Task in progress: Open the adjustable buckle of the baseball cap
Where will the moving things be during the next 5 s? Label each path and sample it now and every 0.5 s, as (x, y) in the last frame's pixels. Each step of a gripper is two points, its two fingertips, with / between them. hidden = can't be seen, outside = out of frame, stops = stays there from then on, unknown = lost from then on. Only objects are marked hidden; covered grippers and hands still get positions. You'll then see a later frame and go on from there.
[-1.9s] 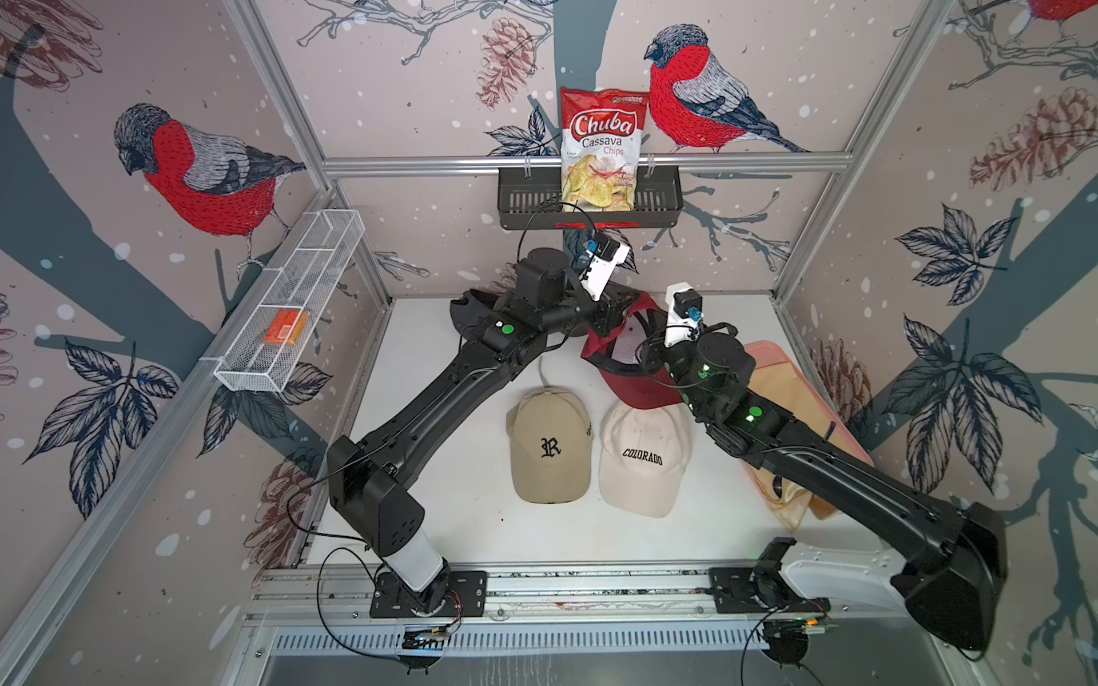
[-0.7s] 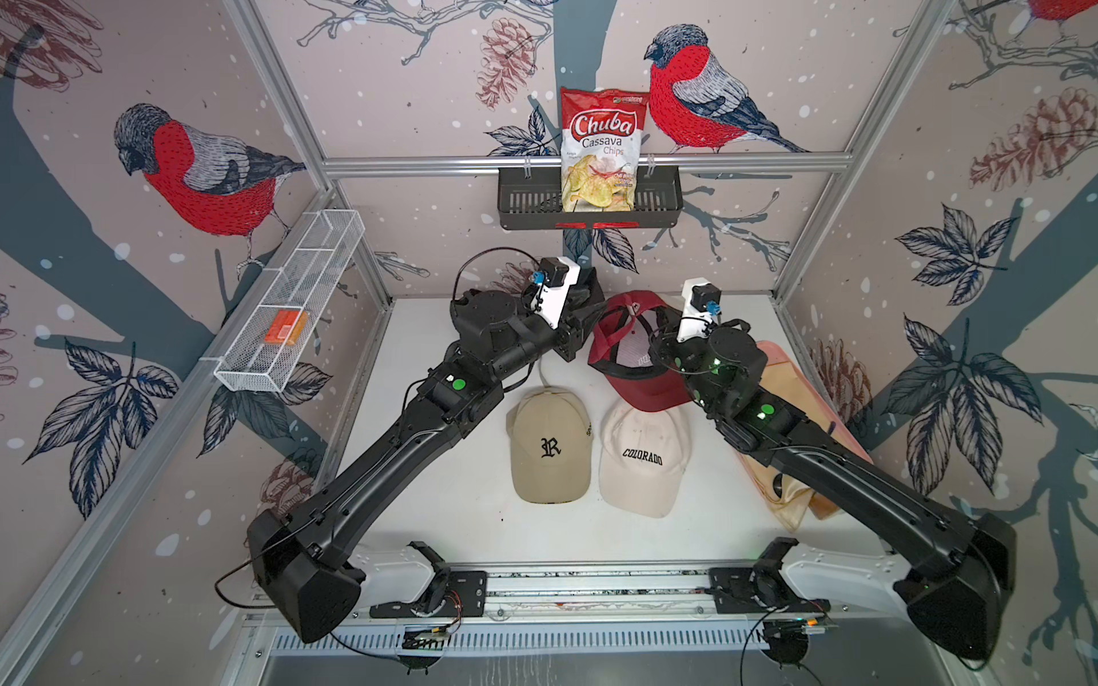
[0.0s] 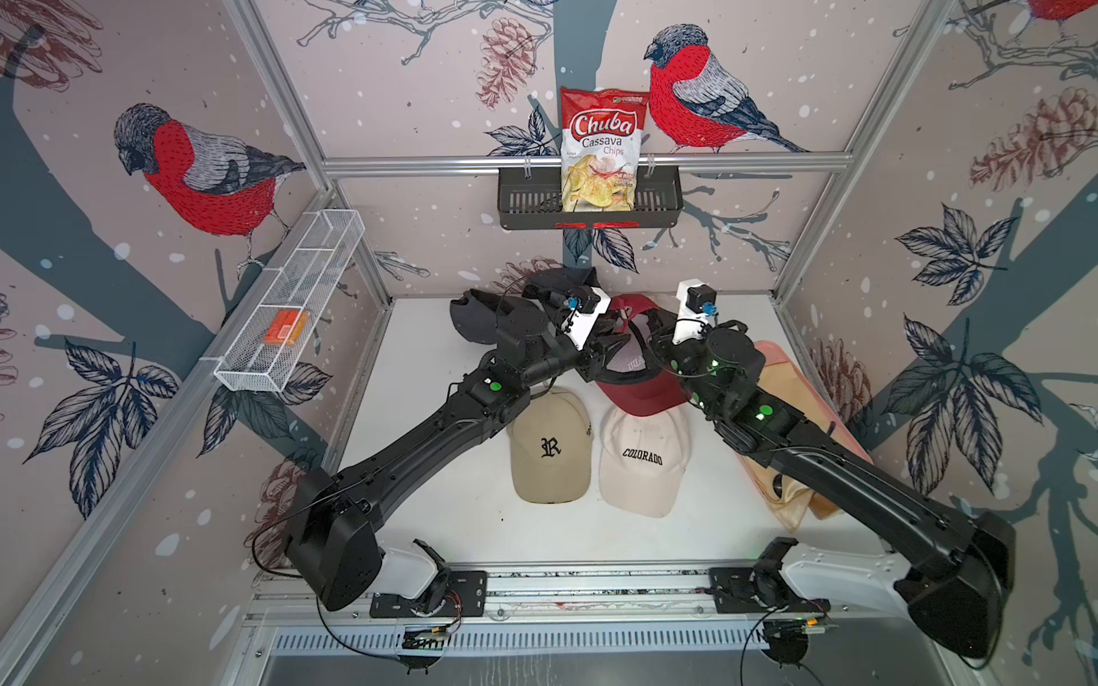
red Colorado cap: (642, 355) (638, 357) (625, 368) (621, 377) (623, 377) (621, 369) (629, 355) (634, 342) (630, 334) stops
robot's left gripper: (616, 323)/(629, 336) (623, 325)/(623, 326) (627, 328)/(628, 328) (629, 331)/(629, 331) (631, 333)/(631, 333) (633, 335)/(633, 335) (619, 329)/(620, 330) (587, 296)/(615, 313) (570, 339)/(595, 352) (625, 369)/(649, 385) (640, 357)/(663, 370)
robot's right gripper: (649, 308)/(650, 308) (648, 310)/(649, 310) (638, 326)/(659, 317) (634, 331)/(650, 321) (637, 328)/(649, 320) (642, 323)/(644, 322) (654, 312)/(655, 311) (656, 299)/(658, 298) (652, 288)/(653, 288) stops

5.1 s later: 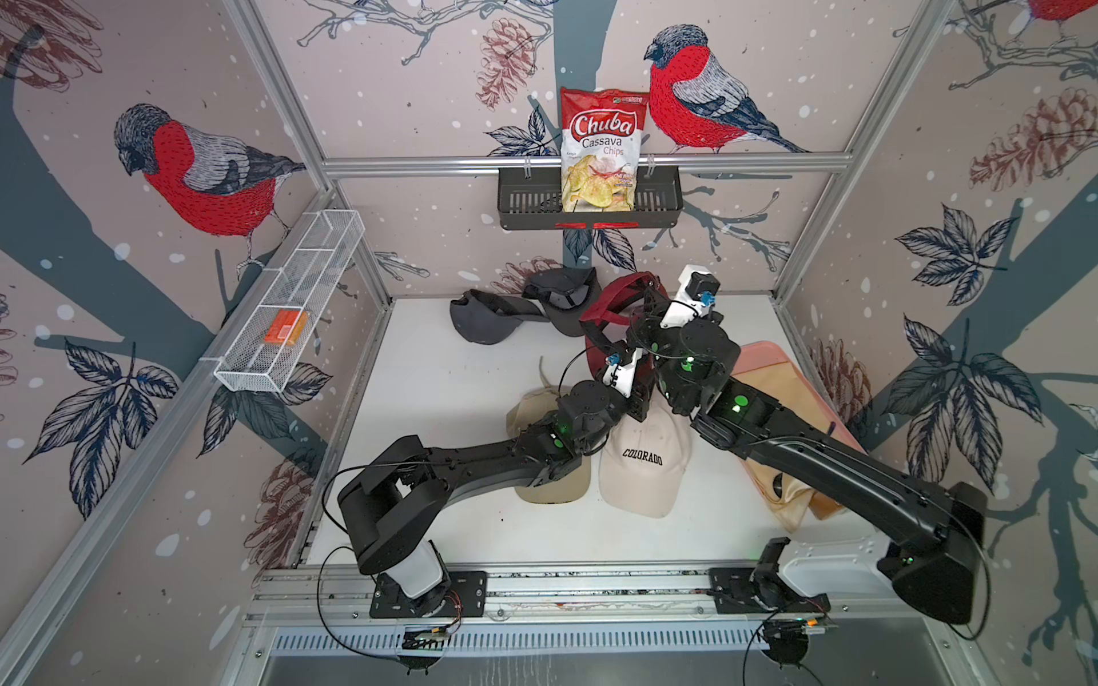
red Colorado cap: (626, 328) (638, 319) (615, 320) (538, 335) (503, 373) (505, 400) (511, 405) (510, 402) (511, 402) (499, 401) (491, 400)
khaki cap with letter R: (549, 444) (549, 444) (549, 444) (549, 444) (550, 444) (557, 448) (568, 455) stops
robot's left gripper: (645, 358)/(659, 366) (646, 357)/(646, 357) (603, 342)/(603, 342) (519, 349)/(520, 349) (483, 388)/(483, 388) (493, 417)/(494, 417) (500, 424)/(500, 424) (489, 413)/(489, 413) (487, 404)/(489, 403) (453, 408)/(469, 401) (436, 353)/(458, 346)
robot's right gripper: (648, 289)/(649, 289) (651, 290)/(652, 290) (645, 295)/(675, 294) (626, 308)/(657, 300) (628, 314)/(659, 305) (638, 319)/(668, 311) (640, 321)/(669, 312) (641, 325)/(670, 317) (641, 327)/(669, 318) (636, 327)/(663, 318) (621, 319)/(647, 310)

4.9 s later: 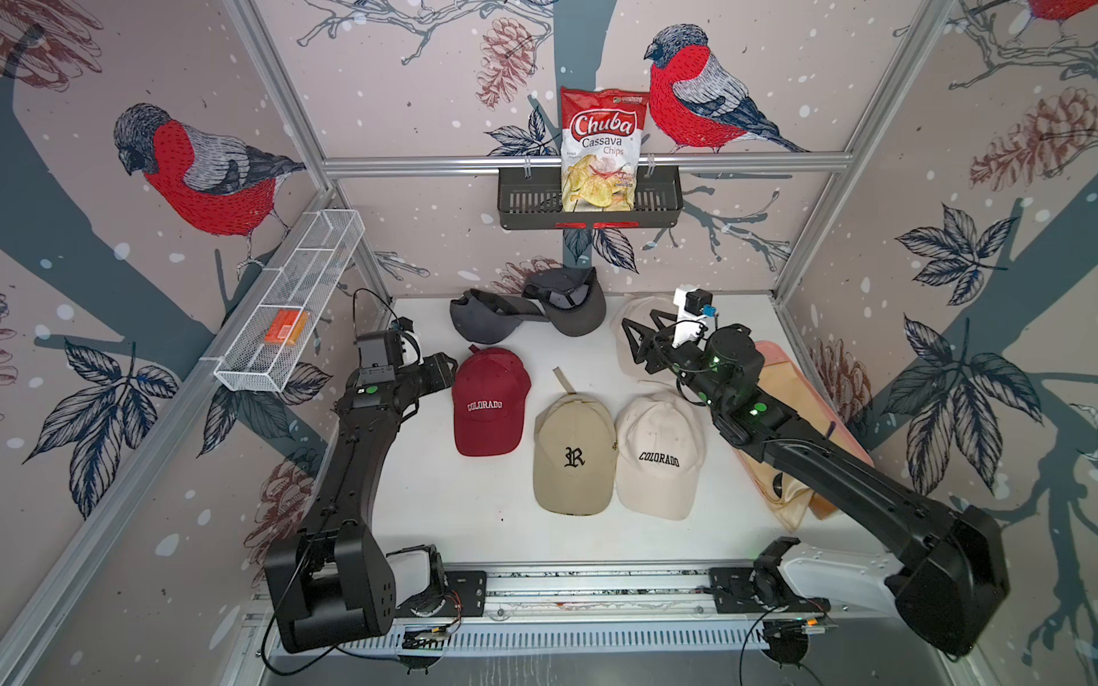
grey Colorado cap: (492, 316) (492, 316) (494, 316) (497, 317) (499, 321) (500, 320) (501, 319) (502, 318) (505, 314) (508, 310) (570, 338)
robot's left gripper: (435, 371)/(456, 364) (455, 308)/(475, 301) (472, 301)/(490, 298) (479, 302)/(479, 302) (473, 290)/(473, 290) (472, 297)/(488, 296) (477, 308)/(491, 307) (483, 292)/(484, 292) (486, 271)/(486, 271) (508, 261)/(509, 261) (571, 293)/(571, 294)
robot's right gripper: (624, 321)/(651, 312) (607, 318)/(633, 310) (608, 321)/(635, 313) (609, 326)/(636, 318) (616, 327)/(643, 320) (616, 328)/(644, 321) (614, 326)/(641, 320) (615, 326)/(642, 319) (620, 327)/(648, 319) (622, 324)/(651, 312) (596, 336)/(629, 312)

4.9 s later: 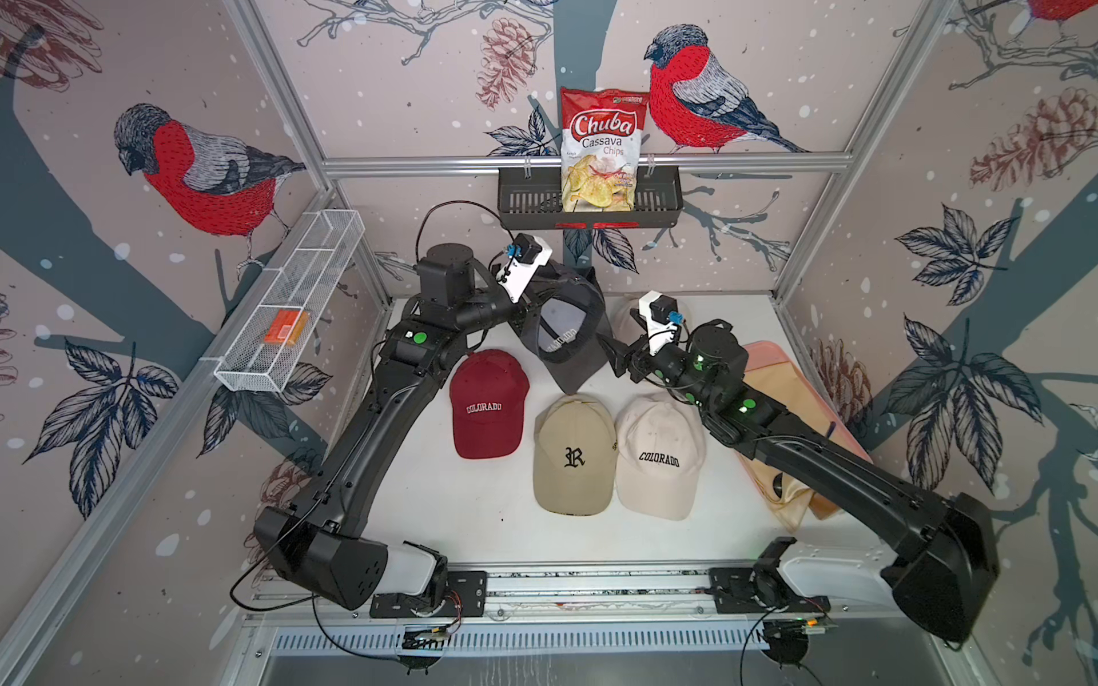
grey Colorado cap: (563, 331) (599, 365) (606, 374) (614, 376) (621, 367) (621, 365) (613, 372) stops
robot's left gripper: (560, 285)/(560, 285) (608, 320)/(608, 321) (617, 330)/(617, 331) (619, 333)/(619, 334) (608, 338)/(616, 355) (601, 319)/(614, 341) (632, 305)/(645, 325) (646, 323)/(646, 324) (643, 315)/(648, 323) (649, 312)/(659, 329) (654, 324)/(654, 324)
robot's right gripper: (598, 334)/(630, 312) (611, 341)/(645, 318) (633, 342)/(656, 328) (638, 333)/(639, 332) stops

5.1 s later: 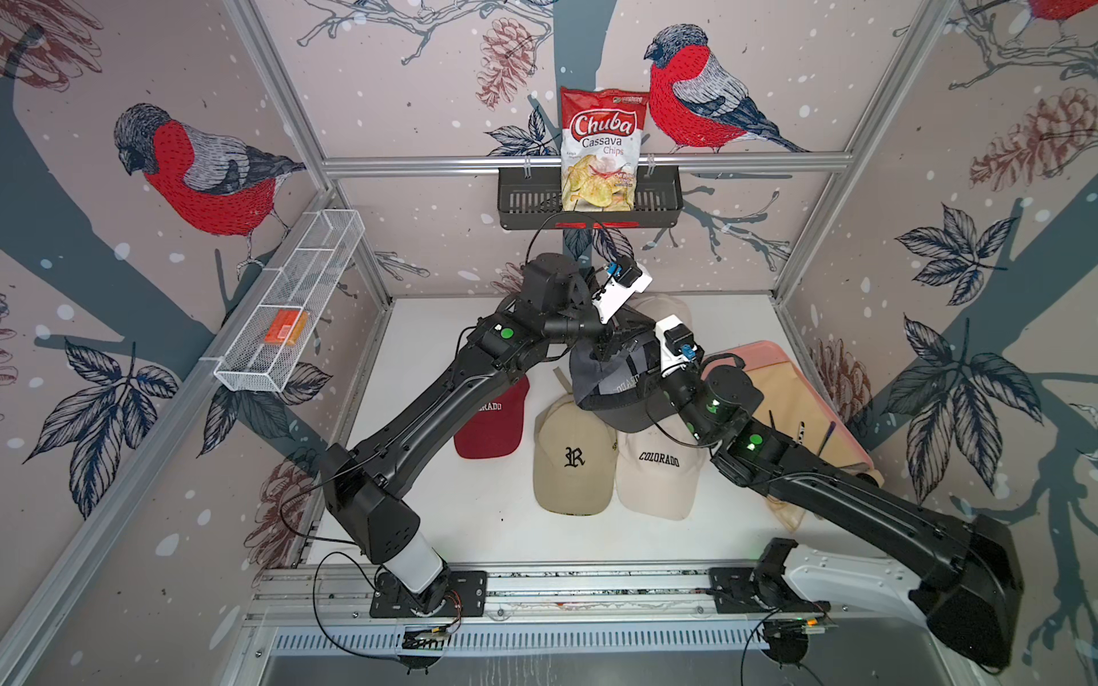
grey Colorado cap: (619, 374) (631, 370) (632, 370) (633, 370) (633, 370) (632, 379) (631, 387) (631, 382) (634, 365) (633, 351) (630, 338)
robot's left gripper: (653, 324)/(653, 324) (646, 325)/(646, 325) (623, 305)/(638, 327) (619, 344)/(630, 362) (629, 345)/(638, 358) (641, 349)/(641, 349) (645, 356)/(645, 356) (645, 356)/(645, 356) (636, 359)/(637, 359) (610, 315)/(624, 333) (591, 330)/(607, 344)
robot's right gripper: (640, 328)/(642, 327) (652, 324)/(654, 323) (653, 324)/(655, 323) (650, 322)/(651, 322) (647, 324)/(648, 324) (645, 334)/(662, 325) (641, 345)/(657, 334) (646, 337)/(648, 336) (657, 323)/(659, 322) (660, 308)/(661, 308) (659, 295)/(661, 295)

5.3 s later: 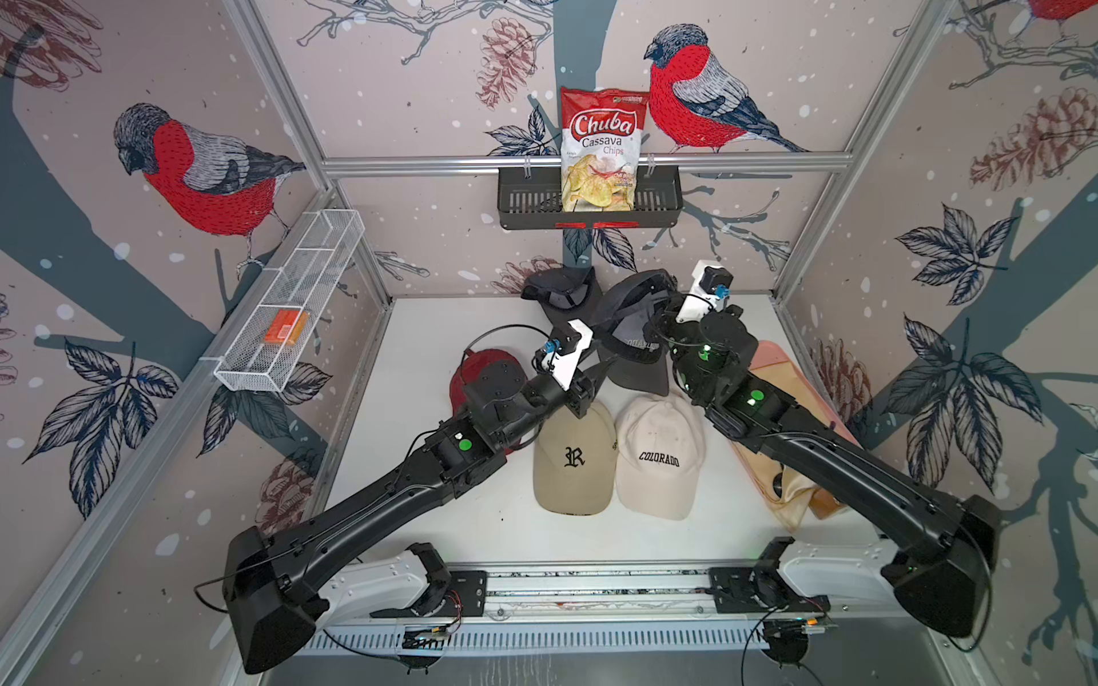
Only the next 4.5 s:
grey Colorado cap: (633, 329) (628, 328) (632, 325) (637, 317) (643, 309) (634, 315) (614, 331) (595, 347) (589, 357) (588, 358)
robot's left gripper: (601, 343)/(617, 357) (639, 371)/(654, 383) (652, 368)/(667, 377) (654, 369)/(655, 369) (632, 350)/(632, 351) (600, 344)/(600, 344) (581, 363)/(581, 363) (568, 371)/(572, 368) (545, 368)/(561, 365) (526, 319)/(546, 317)
robot's right gripper: (660, 287)/(662, 287) (659, 283)/(661, 283) (661, 284)/(662, 284) (664, 287)/(665, 287) (657, 286)/(689, 286) (653, 306)/(689, 298) (649, 312)/(685, 305) stops

